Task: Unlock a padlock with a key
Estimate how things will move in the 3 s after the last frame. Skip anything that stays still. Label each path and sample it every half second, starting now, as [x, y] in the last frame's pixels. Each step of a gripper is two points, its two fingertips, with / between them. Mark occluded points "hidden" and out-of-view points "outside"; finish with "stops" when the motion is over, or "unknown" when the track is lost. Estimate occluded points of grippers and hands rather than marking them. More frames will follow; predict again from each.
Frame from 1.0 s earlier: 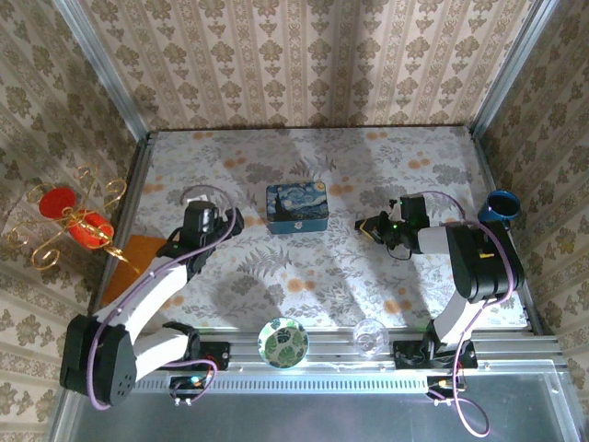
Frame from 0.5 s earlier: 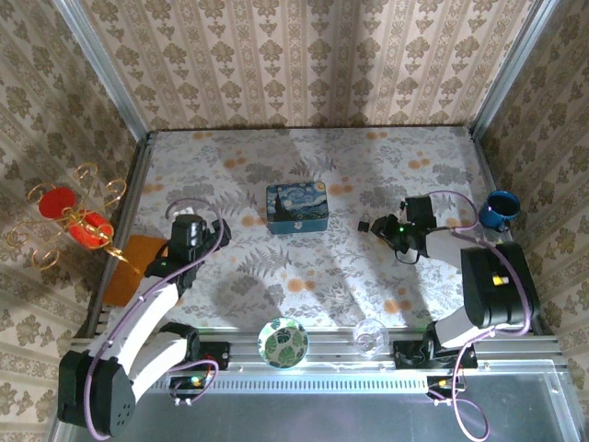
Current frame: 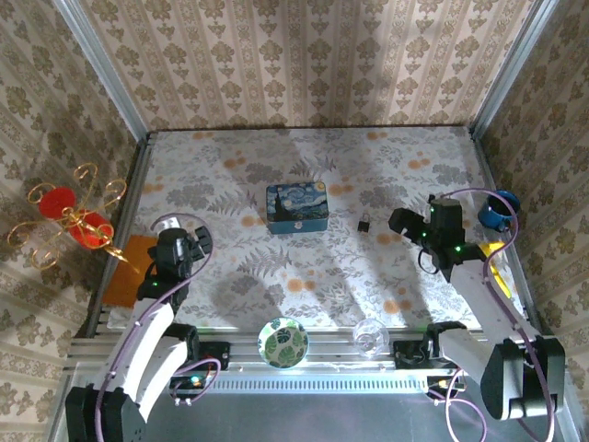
robot's left gripper: [162, 247]/[192, 229] [148, 244]/[179, 226] [156, 239]/[188, 226] [169, 223]/[200, 215] [179, 208]/[209, 204] [177, 210]/[207, 206] [178, 213]/[209, 209]
robot's right gripper: [397, 216]/[422, 228] [412, 225]/[445, 234] [413, 222]/[448, 227] [407, 219]/[440, 221] [400, 208]/[432, 208] [397, 199]/[429, 200] [395, 202]/[427, 202]

